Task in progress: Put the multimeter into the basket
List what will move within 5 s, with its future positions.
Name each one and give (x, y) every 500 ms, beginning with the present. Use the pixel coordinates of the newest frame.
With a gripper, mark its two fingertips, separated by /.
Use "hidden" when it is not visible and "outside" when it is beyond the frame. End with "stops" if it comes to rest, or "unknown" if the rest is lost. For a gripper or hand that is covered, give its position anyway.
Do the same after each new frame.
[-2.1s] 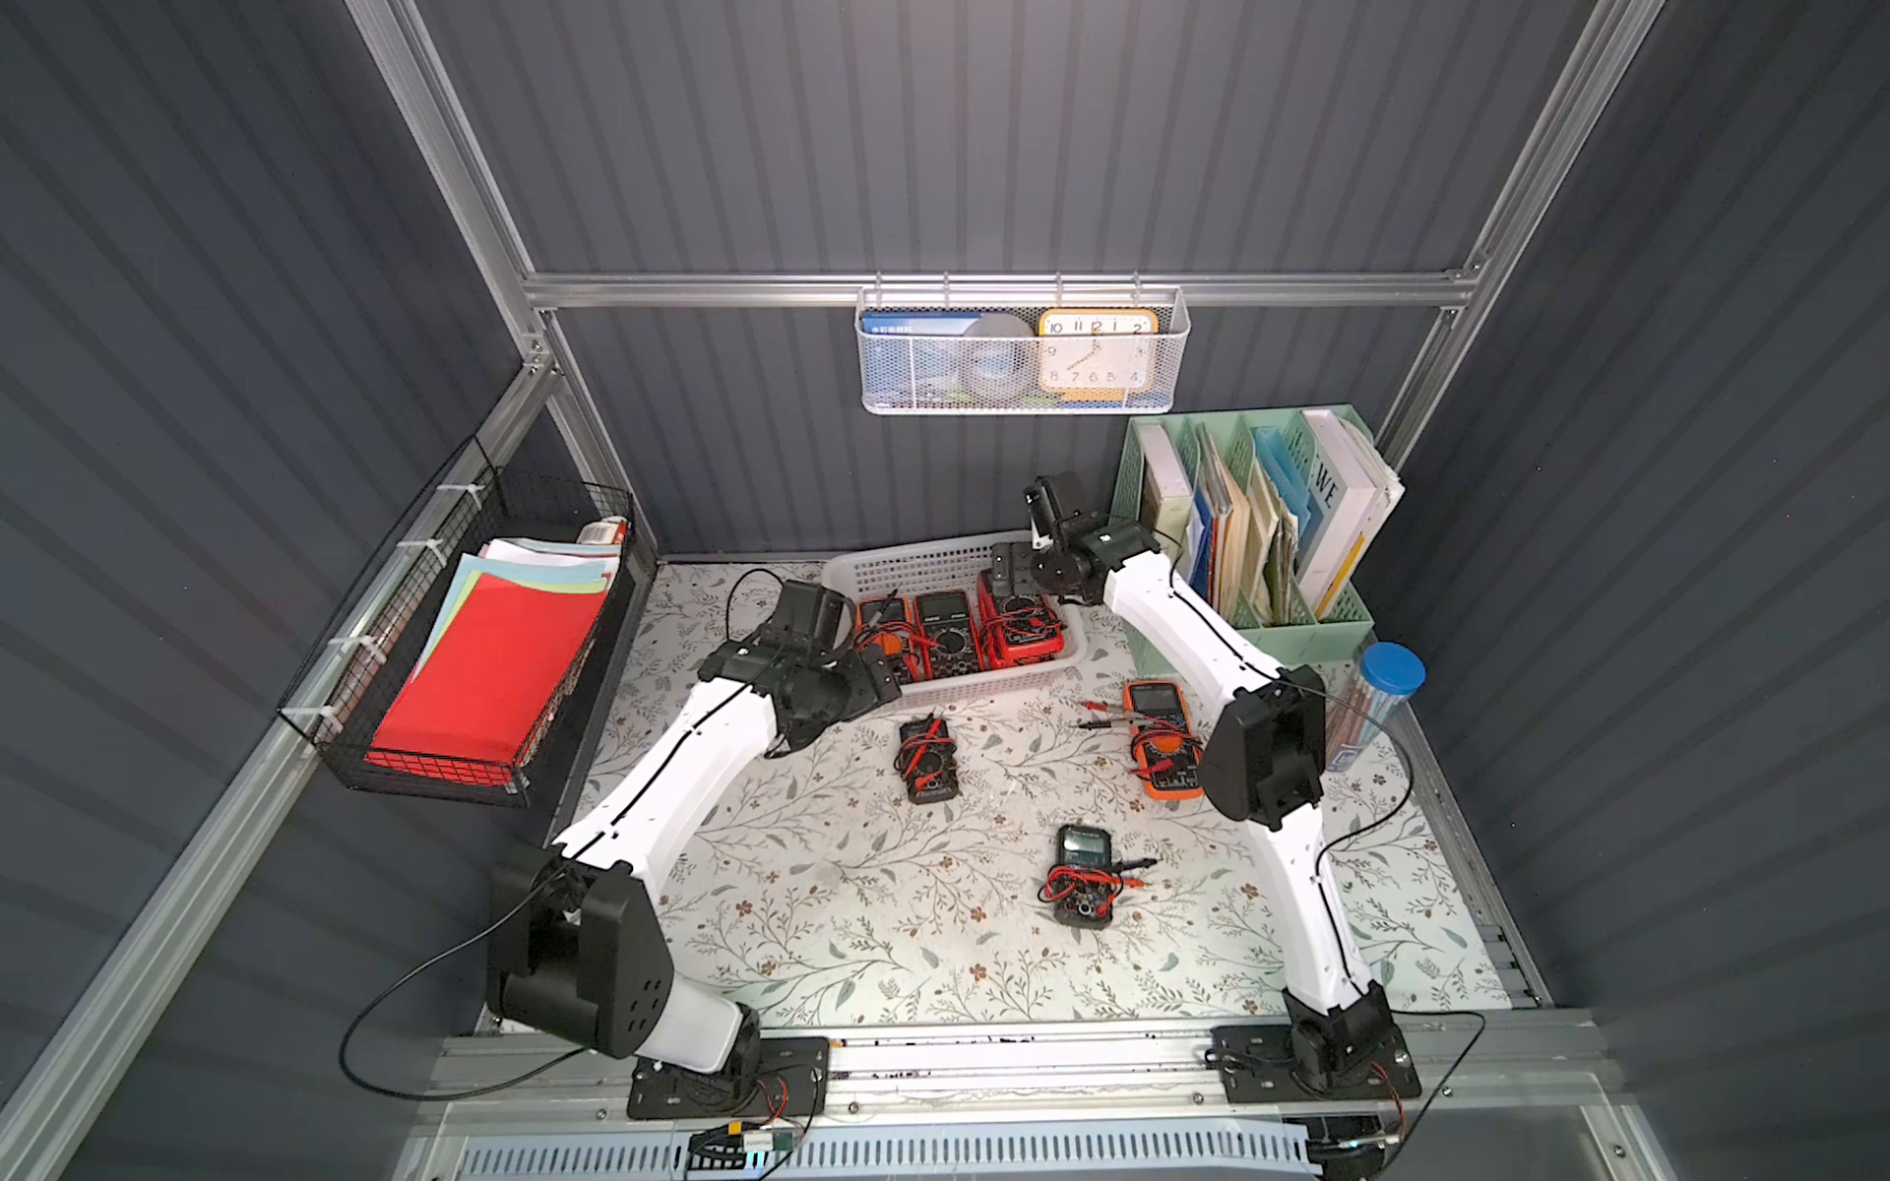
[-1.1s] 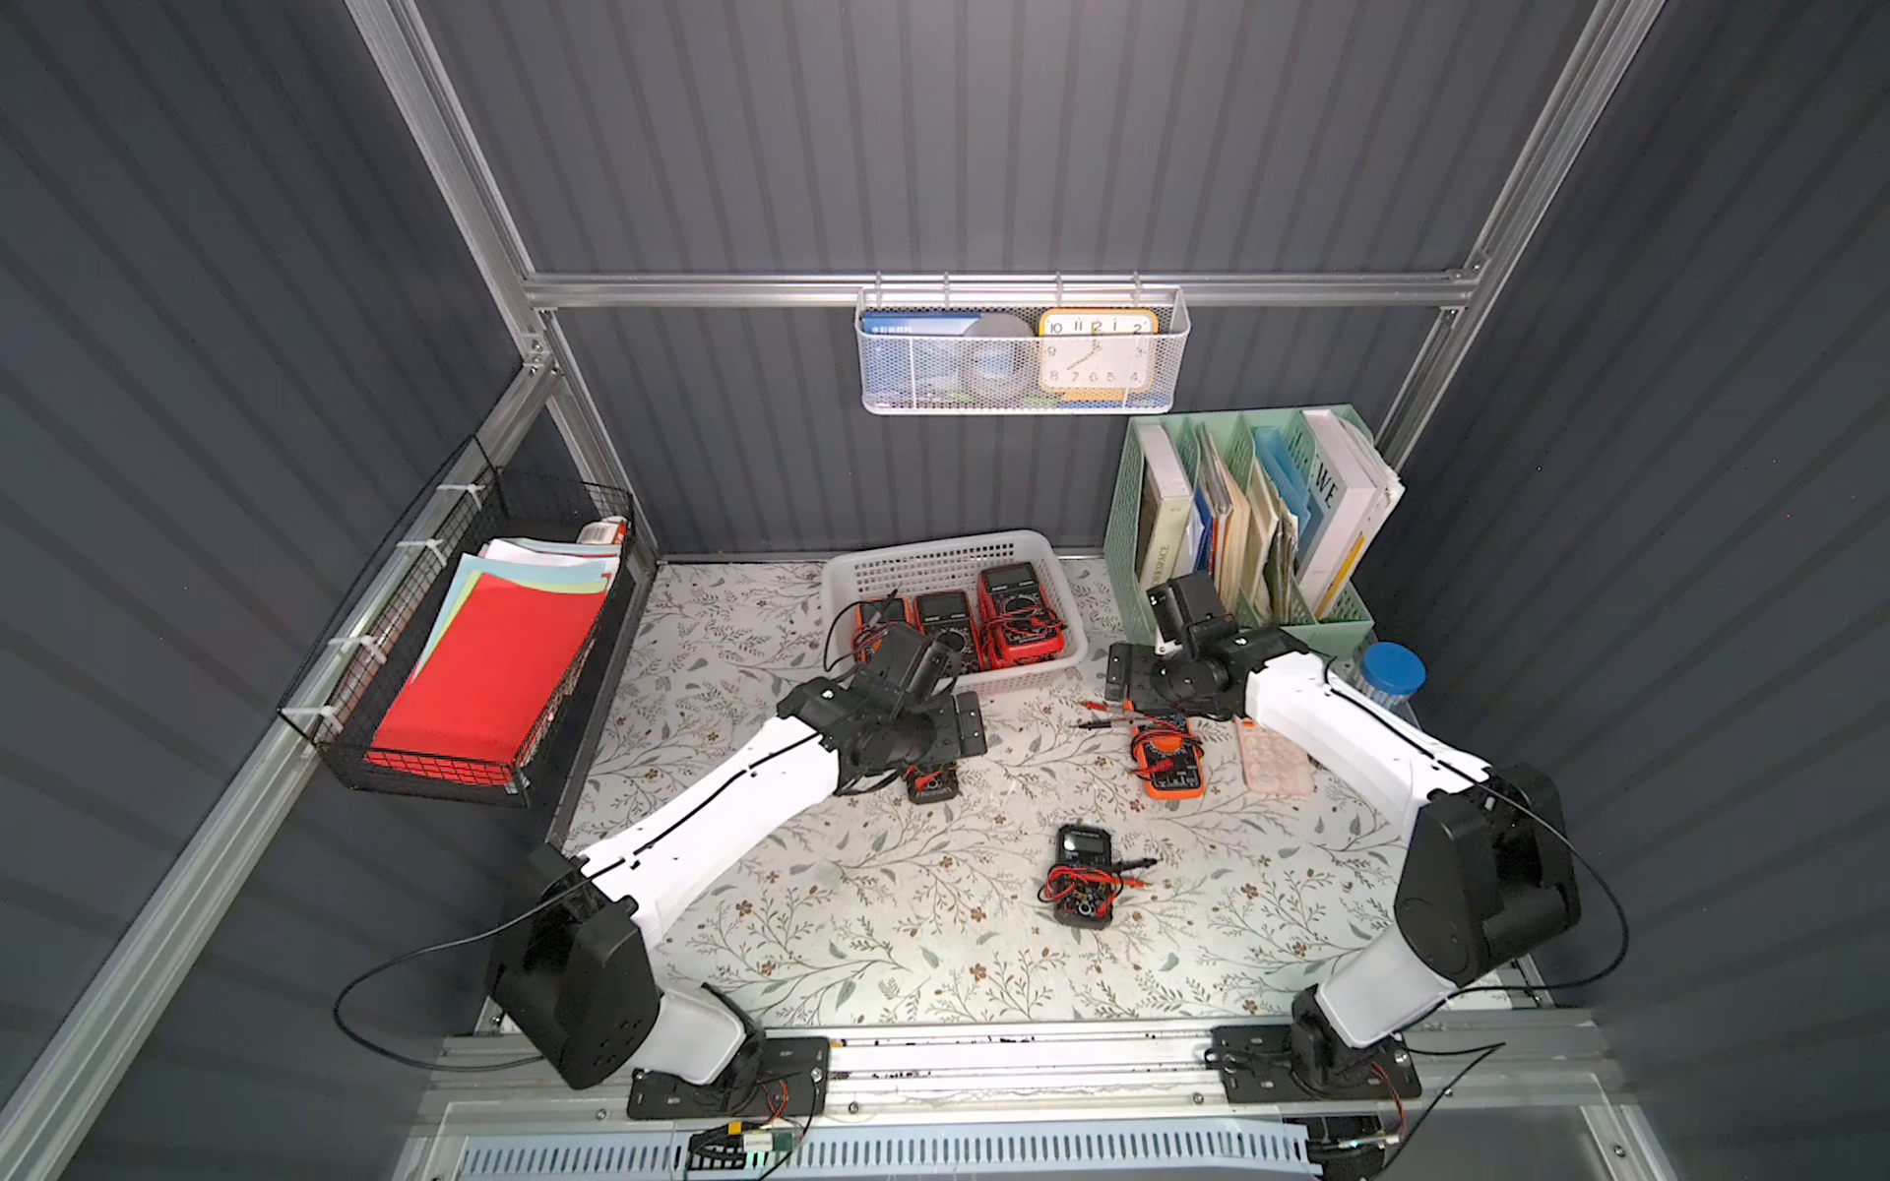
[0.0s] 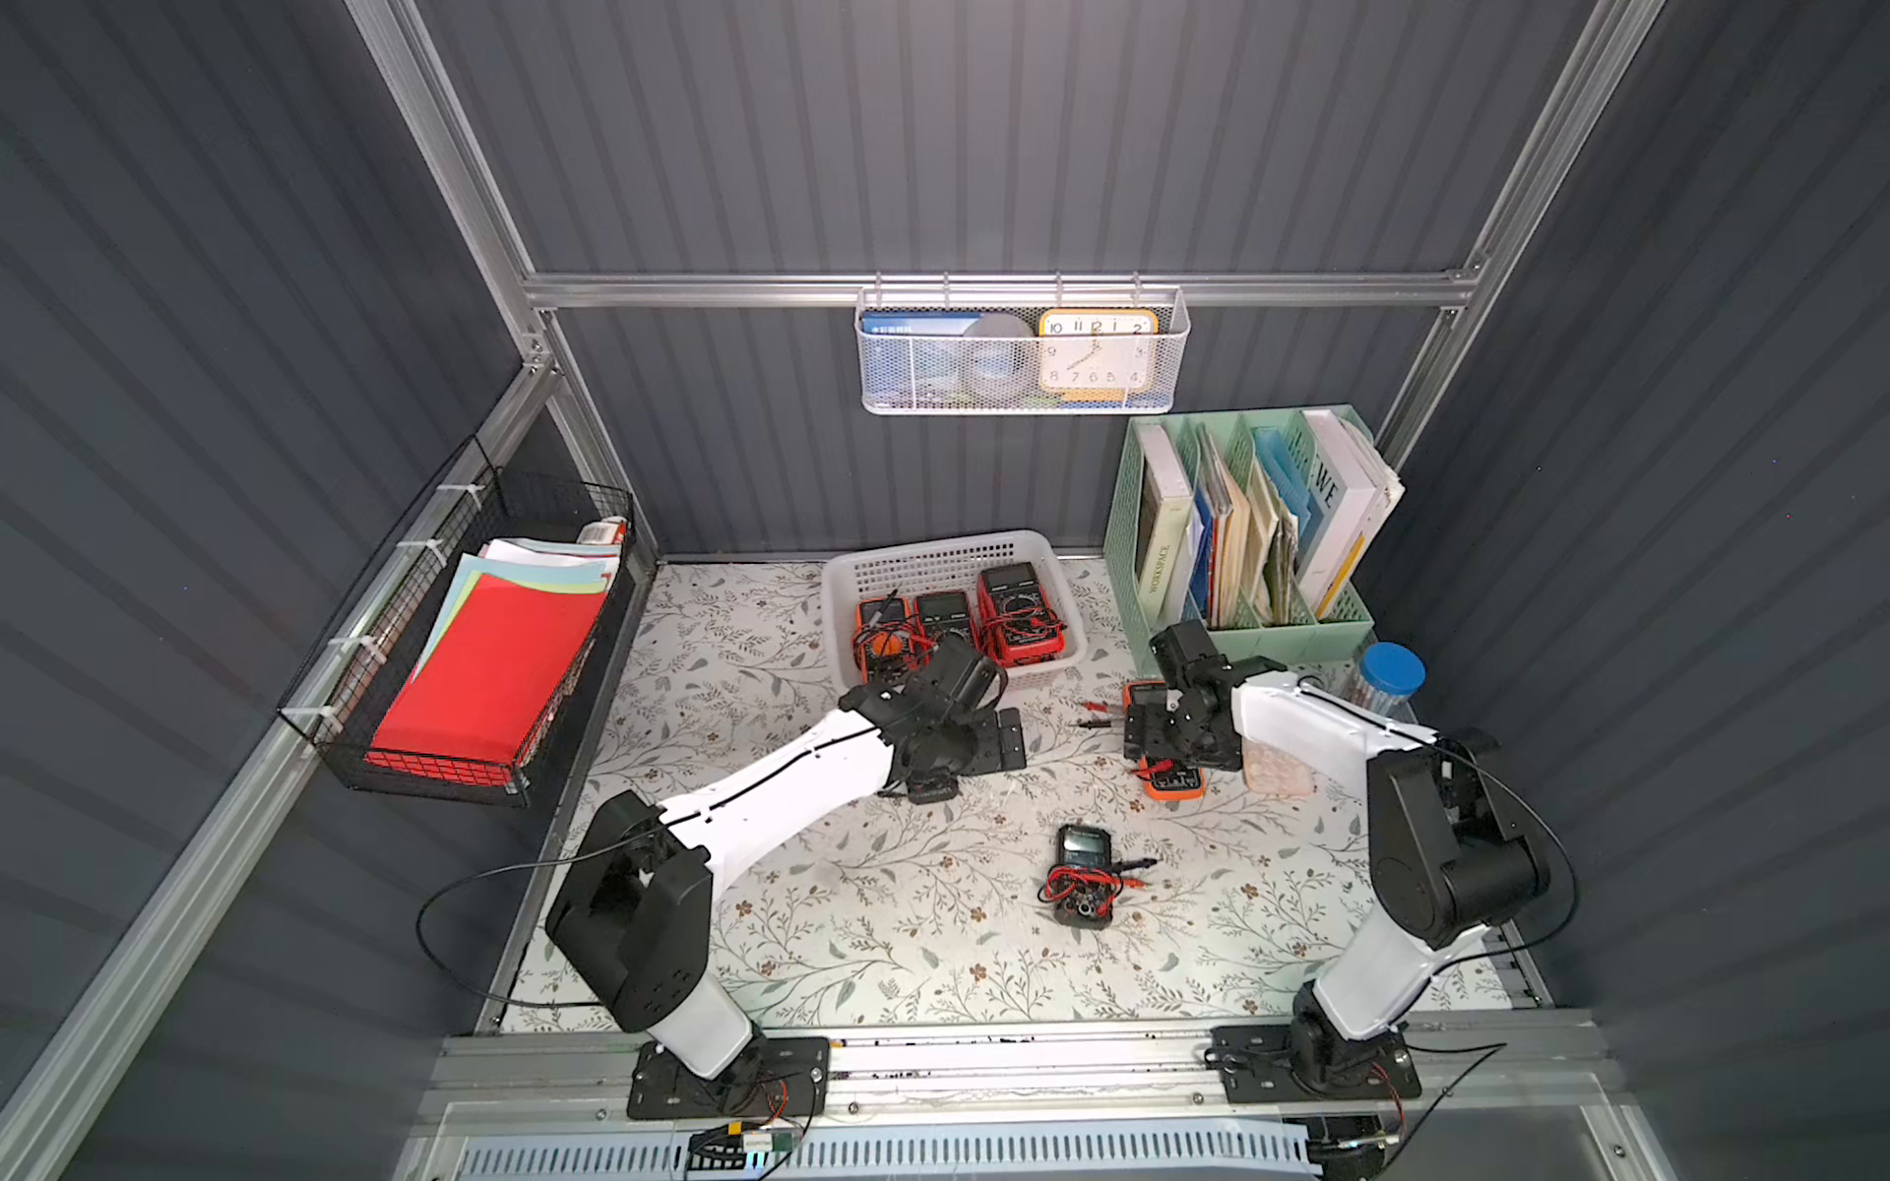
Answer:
orange multimeter: (1163, 741) (1163, 742) (1164, 747) (1170, 747) (1128, 722) (1065, 679) (1008, 635) (972, 598) (957, 598) (945, 603) (944, 612)
robot's left gripper: (949, 757)/(1020, 746) (950, 758)/(1021, 746) (948, 755)/(1019, 744) (921, 752)/(992, 735) (878, 726)/(947, 699) (845, 715)/(911, 682) (815, 705)/(875, 663) stops
robot's right gripper: (1134, 747)/(1202, 752) (1126, 760)/(1192, 766) (1128, 768)/(1190, 777) (1134, 764)/(1196, 775) (1097, 751)/(1161, 753) (1029, 714)/(1092, 707) (978, 666)/(1039, 657) (940, 619)/(999, 611) (929, 619)/(985, 612) (919, 627)/(973, 620) (916, 628)/(975, 621)

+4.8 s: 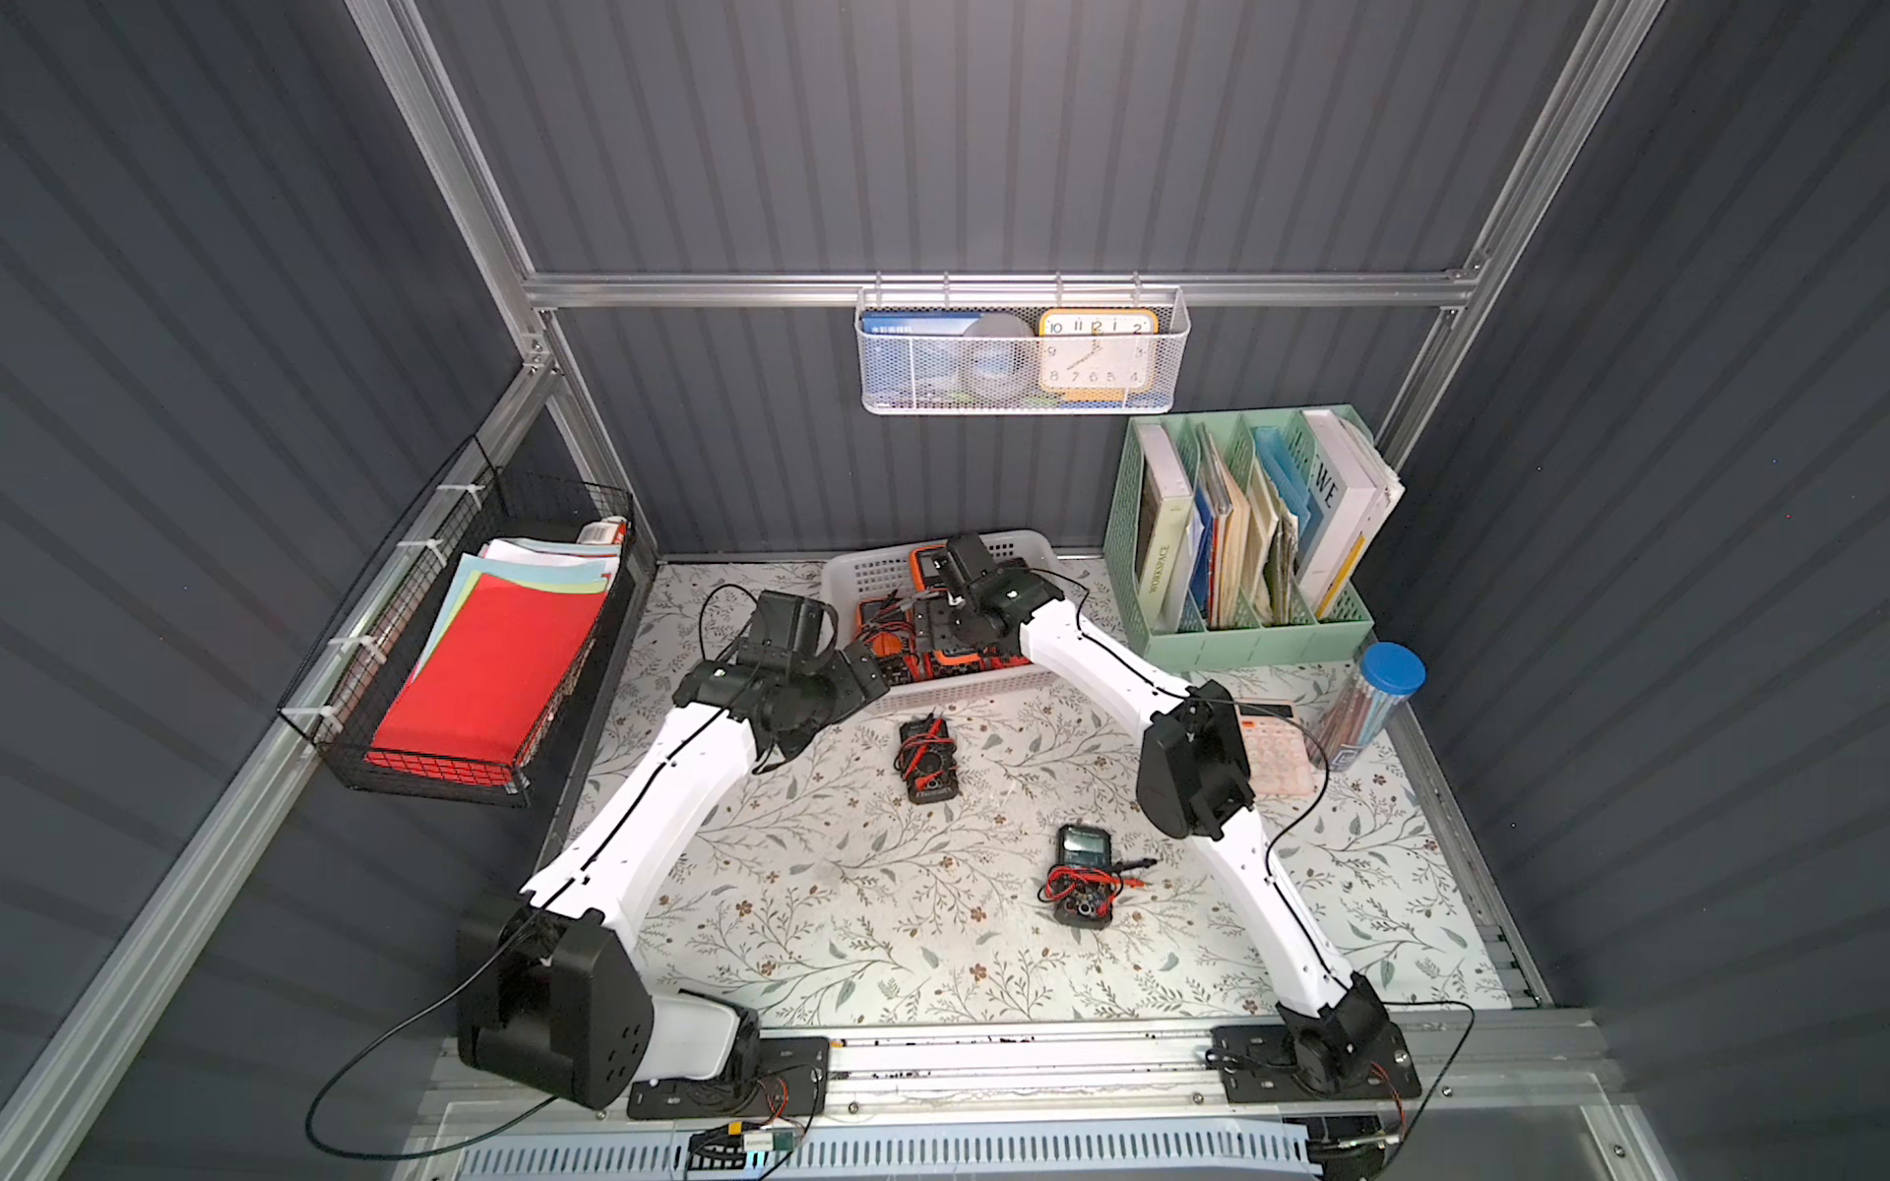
dark multimeter with grey screen and red leads: (1084, 877) (1084, 877) (1084, 877) (1084, 877) (1084, 877) (1084, 877) (1084, 877) (1082, 881) (1092, 890) (1075, 866) (1029, 804)
robot's left gripper: (818, 719)/(878, 677) (817, 719)/(877, 677) (816, 714)/(877, 673) (803, 750)/(868, 711) (823, 814)/(889, 780) (877, 827)/(943, 801) (893, 828)/(960, 804) (895, 826)/(961, 801) (893, 824)/(960, 800) (896, 807)/(962, 780) (844, 745)/(906, 706)
robot's right gripper: (919, 629)/(974, 622) (917, 624)/(977, 618) (915, 586)/(979, 582) (937, 629)/(1003, 625) (998, 712)/(1066, 713) (1053, 805)/(1123, 806) (1053, 848)/(1125, 847) (1048, 867)/(1119, 865) (1054, 874)/(1112, 872) (1049, 866)/(1101, 863) (988, 784)/(1038, 780)

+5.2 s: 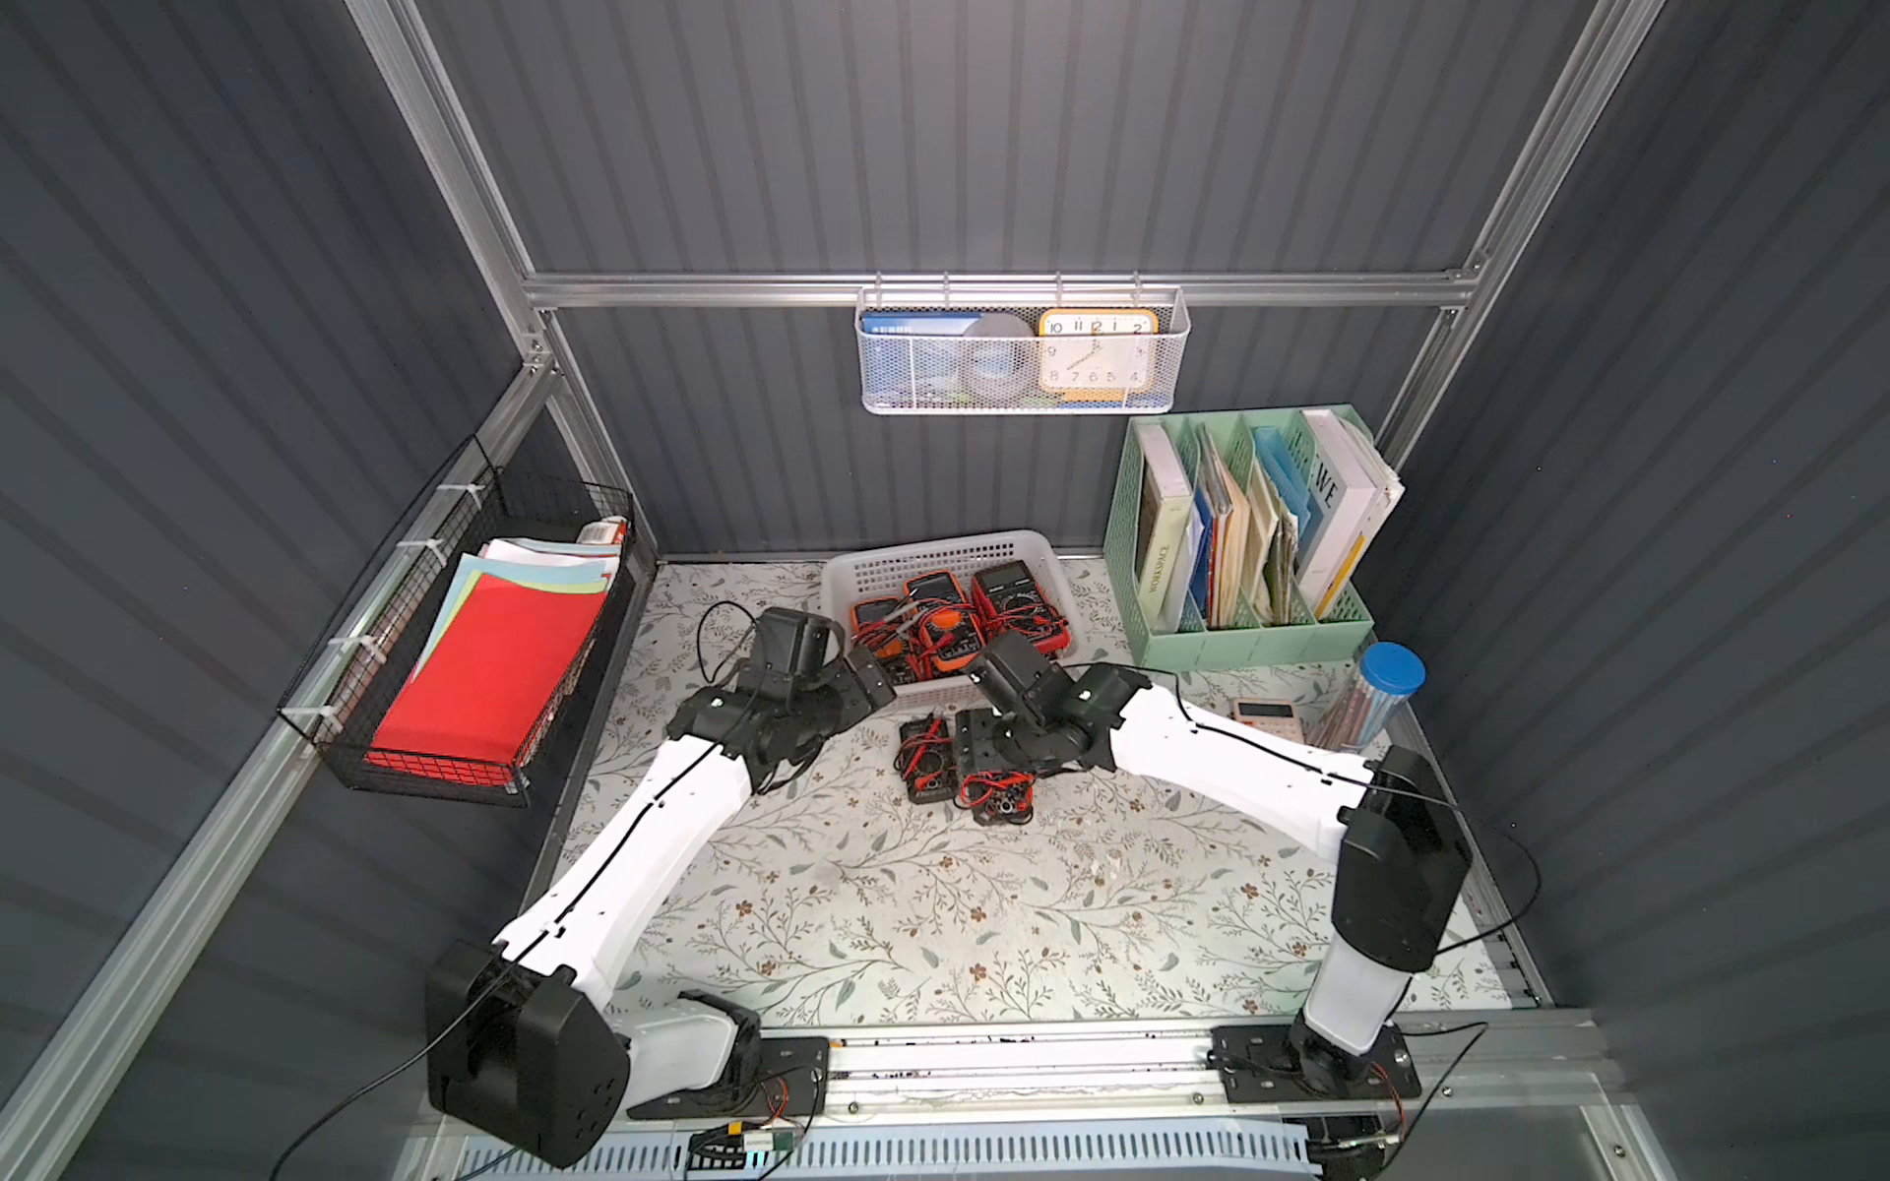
dark multimeter with grey screen and red leads: (998, 771) (943, 673) (906, 634) (891, 637) stops
robot's left gripper: (824, 720)/(885, 678) (781, 709)/(833, 658) (787, 729)/(835, 676) (790, 731)/(837, 679) (788, 730)/(837, 679) (785, 731)/(836, 682) (810, 787)/(865, 743) stops
robot's right gripper: (958, 751)/(1009, 746) (903, 652)/(951, 649) (867, 598)/(911, 594) (856, 619)/(908, 611) (852, 612)/(911, 603) (871, 577)/(937, 569) (917, 702)/(983, 692) (908, 758)/(972, 746) (894, 769)/(957, 756) stops

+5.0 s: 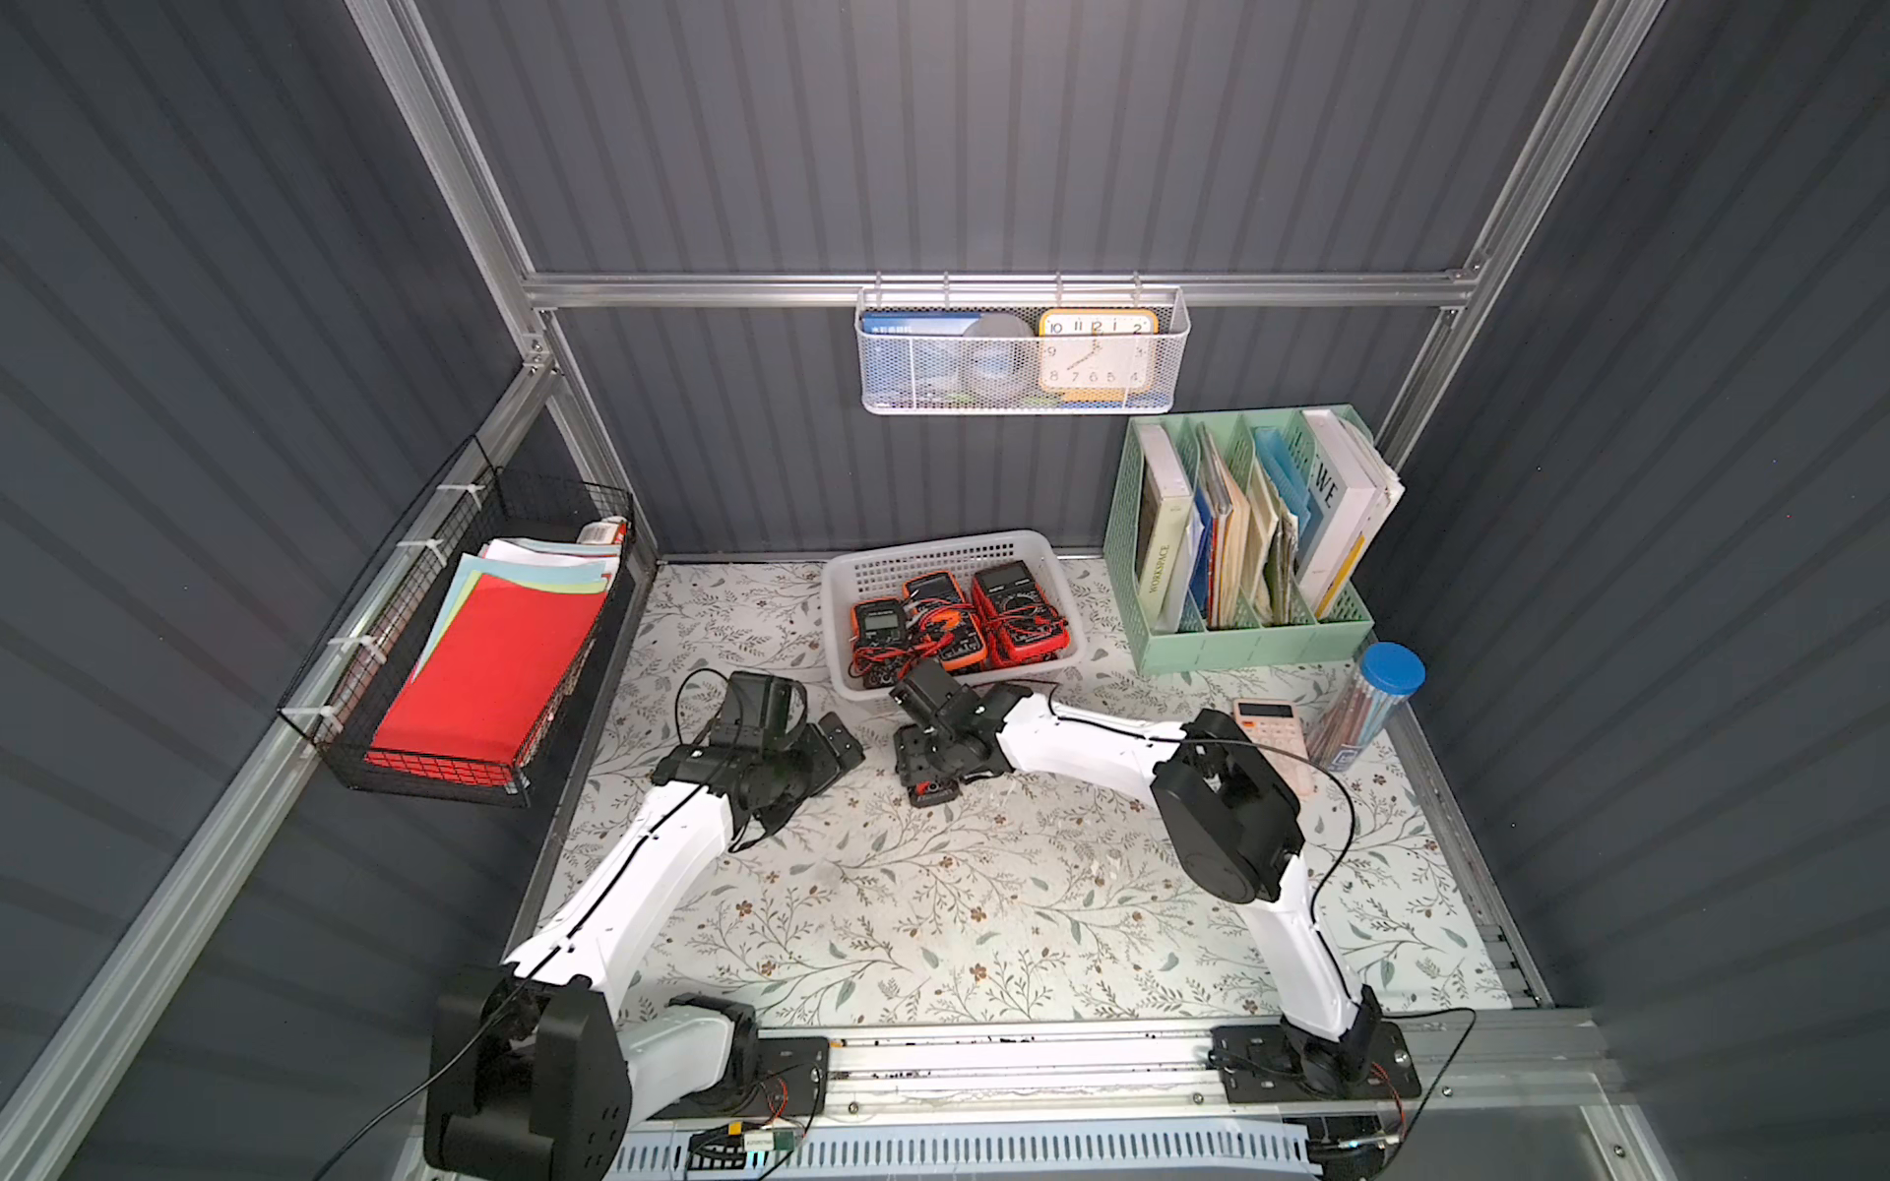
small black multimeter wrapped in red leads: (927, 765) (942, 788) (942, 788) (942, 789) (943, 770) (952, 694) (952, 620) stops
robot's left gripper: (802, 794)/(858, 747) (802, 780)/(859, 736) (801, 779)/(859, 735) (801, 780)/(859, 736) (811, 777)/(868, 734) (825, 737)/(878, 694) (837, 685)/(888, 643) (839, 687)/(891, 644) (840, 687)/(891, 645) (838, 687)/(890, 645) (813, 638)/(875, 606)
robot's right gripper: (902, 765)/(946, 754) (925, 770)/(965, 760) (906, 785)/(970, 764) (919, 812)/(969, 788) (932, 800)/(977, 780) (936, 726)/(985, 711) (925, 619)/(974, 612) (918, 613)/(964, 606) (915, 625)/(974, 616) (919, 595)/(983, 588) (962, 574)/(1031, 567)

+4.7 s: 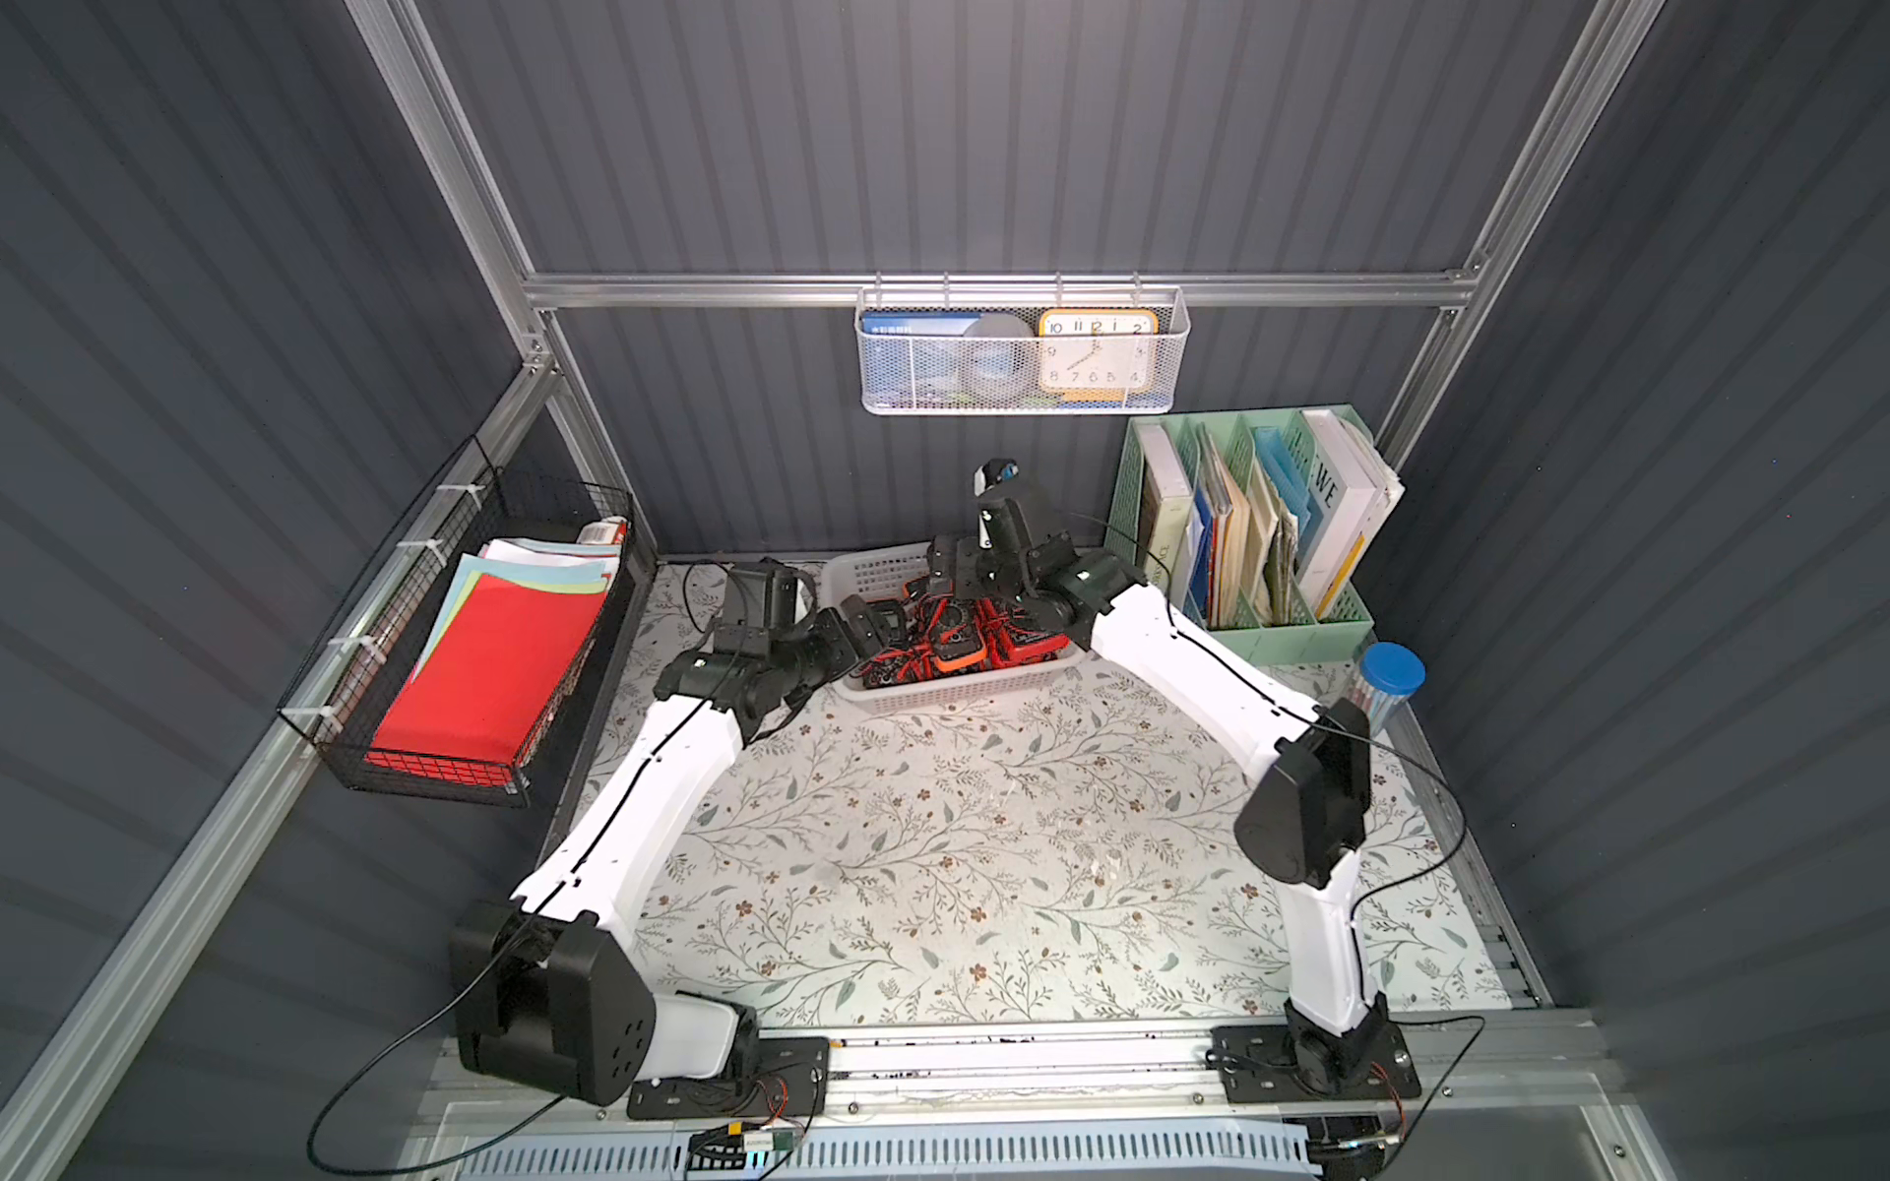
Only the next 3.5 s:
robot's left gripper: (830, 665)/(886, 626) (790, 637)/(859, 612) (748, 675)/(823, 665) (747, 715)/(819, 715) (744, 751)/(813, 751) (755, 725)/(821, 729) stops
robot's right gripper: (927, 556)/(995, 551) (1032, 593)/(1103, 590) (1207, 643)/(1285, 660) (1278, 677)/(1354, 706) (1238, 698)/(1311, 715) stops

